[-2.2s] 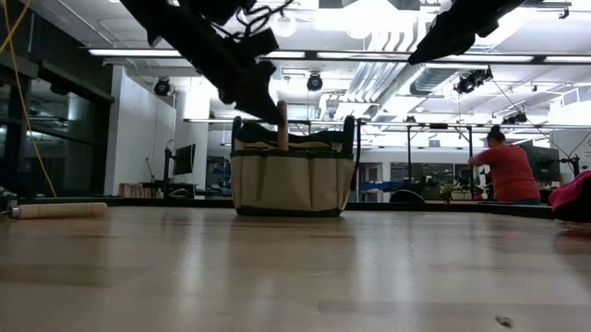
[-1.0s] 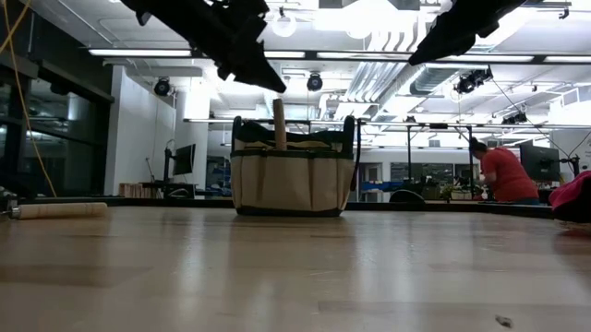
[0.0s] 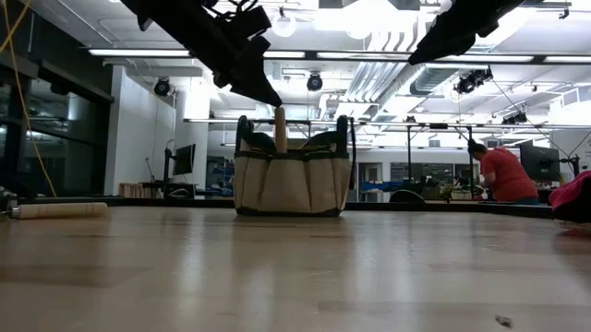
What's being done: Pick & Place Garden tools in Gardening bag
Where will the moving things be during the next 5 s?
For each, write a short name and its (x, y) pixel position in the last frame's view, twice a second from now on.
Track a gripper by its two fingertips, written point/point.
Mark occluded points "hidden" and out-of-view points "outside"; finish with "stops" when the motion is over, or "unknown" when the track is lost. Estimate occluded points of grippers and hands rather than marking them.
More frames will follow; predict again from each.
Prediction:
red gardening gloves: (580, 196) (580, 196) (580, 196) (580, 196) (583, 199) (539, 166) (483, 124) (427, 74) (383, 7) hidden hidden
robot's left gripper: (278, 104)/(278, 104) (275, 64)/(275, 64) (251, 47)/(251, 47) (241, 68)/(241, 68) (242, 68)/(242, 68) (242, 69)/(242, 69) (243, 67)/(243, 67) (276, 38)/(276, 38) (302, 11)/outside outside outside
robot's right gripper: (419, 50)/(411, 62) (423, 53)/(414, 64) (503, 103)/(489, 115) outside/(558, 144) outside/(571, 184) outside/(585, 203) (549, 195)/(546, 194) (409, 41)/(408, 42) outside outside outside

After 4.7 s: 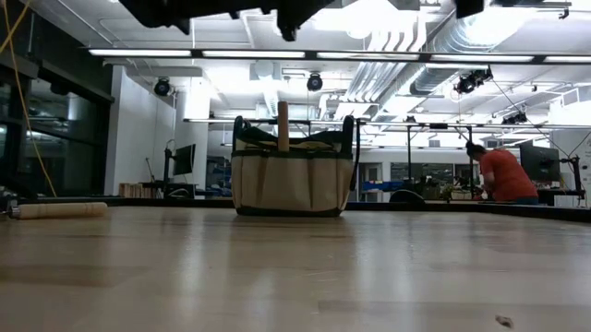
red gardening gloves: hidden hidden hidden hidden (356, 1) (358, 6) (334, 35) (314, 66) (302, 83) (291, 100) (291, 101)
robot's left gripper: outside outside outside outside outside (349, 1)/(349, 1) (316, 47)/(317, 47) (293, 63)/(293, 63) (282, 82)/(283, 82) (274, 94)/(274, 94) (274, 95)/(275, 95)
robot's right gripper: outside outside outside outside outside outside (365, 17)/(358, 34) (370, 36)/(365, 52) (373, 49)/(369, 64) stops

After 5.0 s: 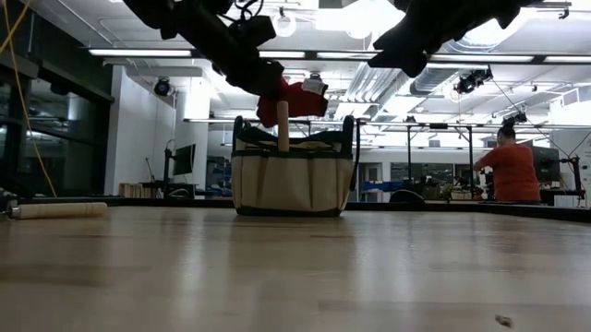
red gardening gloves: (291, 101) (295, 119) (284, 129) hidden hidden hidden hidden hidden hidden hidden hidden
robot's left gripper: (274, 95)/(275, 95) (279, 112)/(279, 112) (272, 114)/(280, 118) (261, 94)/(274, 99) (210, 102)/(221, 113) (190, 141)/(201, 150) (195, 146)/(206, 154) (196, 147)/(207, 155) (198, 149)/(209, 156) (195, 151)/(205, 159) (192, 153)/(202, 161)
robot's right gripper: (374, 49)/(370, 64) (375, 51)/(371, 66) (379, 56)/(374, 71) (381, 60)/(376, 74) (385, 93)/(381, 105) (370, 147)/(374, 152) (346, 172)/(356, 173) (334, 174)/(346, 175) (338, 174)/(343, 174) (339, 178)/(340, 178) (342, 195)/(342, 195)

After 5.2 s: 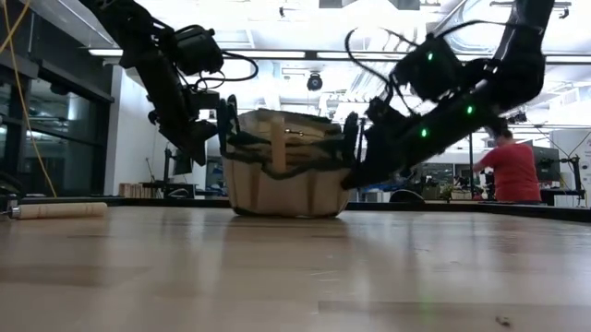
beige and green gardening bag: (287, 163) (307, 165) (309, 165) (311, 166) (313, 166) (312, 165) (313, 164) (323, 162) (336, 161) stops
wooden-handled garden tool: (279, 165) (307, 144) (306, 144) (306, 145) (306, 145) (312, 142) (339, 143) (361, 145) (377, 148) (380, 148) (382, 148)
robot's left gripper: (193, 154)/(203, 162) (199, 157)/(208, 162) (219, 152)/(227, 155) (228, 168)/(235, 172) (240, 175)/(240, 175) (256, 176)/(256, 176) (256, 184)/(256, 184) (277, 168)/(277, 168) (287, 157)/(287, 157) (284, 159)/(284, 159) (280, 163)/(280, 163)
robot's right gripper: (344, 186)/(344, 186) (369, 164)/(369, 164) (376, 170)/(376, 170) (376, 170)/(376, 170) (376, 170)/(376, 170) (376, 170)/(376, 170) (374, 172)/(374, 172) (374, 172)/(374, 172) (375, 172)/(376, 172) (377, 174)/(378, 174) (384, 171)/(390, 173)

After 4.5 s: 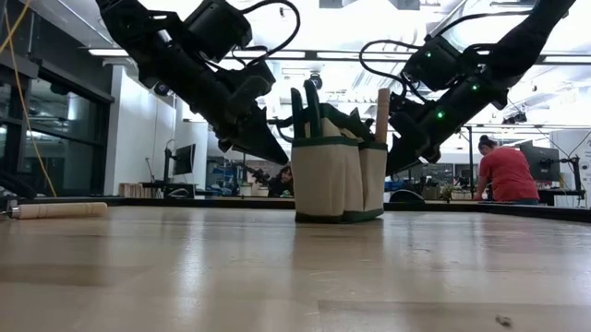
beige and green gardening bag: (337, 161) (336, 161) (336, 161) (335, 161) (335, 161) (335, 161) (335, 161) (341, 161) (354, 160) (367, 161) (381, 163)
wooden-handled garden tool: (380, 148) (382, 148) (384, 148) (386, 148) (386, 148) hidden hidden hidden (408, 149) hidden hidden
robot's left gripper: (284, 159)/(284, 159) (280, 163)/(280, 163) (254, 174)/(254, 174) (249, 180)/(249, 180) (266, 168)/(266, 168) (279, 175)/(279, 175) (292, 185)/(292, 185) (300, 186)/(300, 186) (305, 187)/(305, 187) (320, 170)/(320, 170) (320, 176)/(320, 176)
robot's right gripper: (377, 174)/(378, 174) (384, 171)/(390, 173) (430, 166)/(434, 170) (434, 148)/(434, 149) (392, 150)/(392, 150) (327, 153)/(327, 153) (318, 171)/(318, 171) (336, 168)/(336, 168) (367, 179)/(367, 179) (392, 173)/(392, 173) (436, 170)/(437, 170)

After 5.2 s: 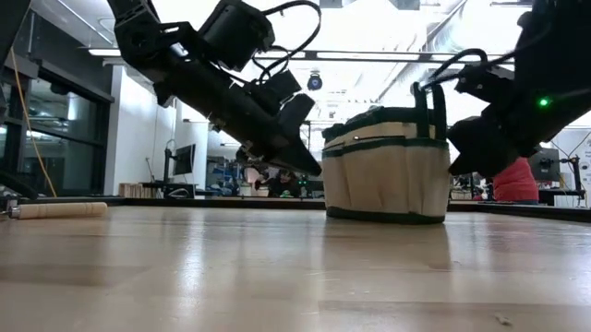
beige and green gardening bag: (386, 164) (386, 164) (386, 164) (386, 164) (387, 164) (399, 165) (403, 166) stops
robot's left gripper: (316, 170)/(316, 170) (292, 187)/(292, 187) (299, 174)/(299, 174) (322, 175)/(322, 175) (329, 188)/(329, 188) (332, 202)/(332, 202) (323, 214)/(323, 214) (322, 214)/(322, 214) (321, 214)/(321, 214) (304, 184)/(304, 184) (201, 187)/(201, 187)
robot's right gripper: (451, 167)/(451, 167) (475, 172)/(475, 172) (443, 159)/(443, 159) (428, 161)/(428, 161) (416, 159)/(416, 159) (429, 177)/(429, 177) (428, 189)/(428, 189) (434, 189)/(435, 189) (451, 165)/(451, 165) (467, 140)/(467, 140) (473, 139)/(473, 139)

